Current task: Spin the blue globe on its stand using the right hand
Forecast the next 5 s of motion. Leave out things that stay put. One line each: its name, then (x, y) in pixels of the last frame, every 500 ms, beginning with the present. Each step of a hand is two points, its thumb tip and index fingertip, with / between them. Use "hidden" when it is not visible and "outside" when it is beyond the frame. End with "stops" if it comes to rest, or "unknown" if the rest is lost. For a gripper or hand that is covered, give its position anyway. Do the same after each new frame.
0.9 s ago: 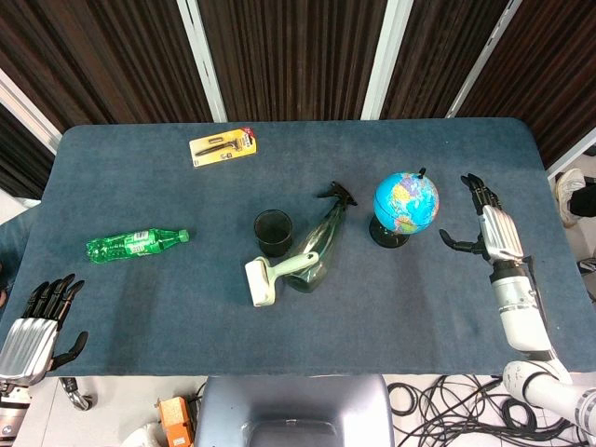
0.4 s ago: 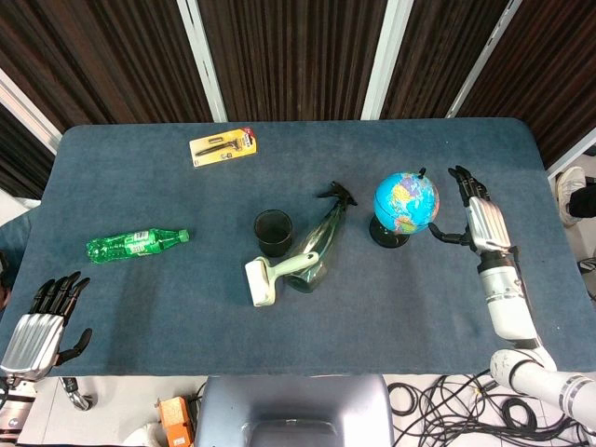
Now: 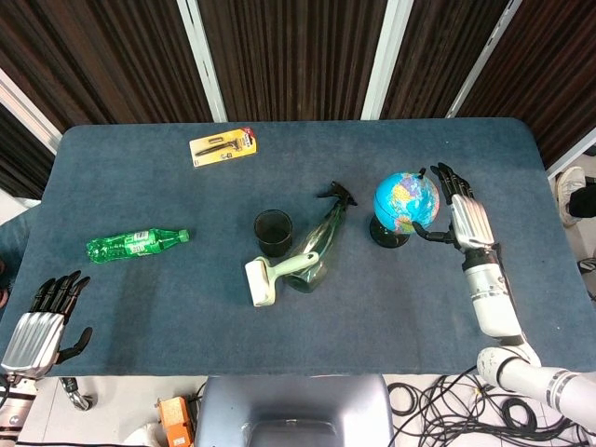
left hand: (89, 329)/(88, 277) (89, 329)/(88, 277) (90, 330)/(89, 279) (86, 330)/(84, 278) (86, 330)/(85, 278) (84, 330)/(83, 278) (88, 329)/(87, 278) (88, 328)/(87, 278) (88, 329)/(87, 278) (83, 330)/(81, 278) (75, 330)/(73, 278)
right hand: (414, 223)/(432, 168) (421, 221)/(440, 167) (439, 219)/(459, 167) (443, 225)/(461, 171) (417, 229)/(430, 171) (408, 224)/(423, 170) (424, 218)/(446, 164) (439, 216)/(461, 165) (453, 232)/(474, 178) (470, 272)/(484, 215) (482, 317)/(488, 261)

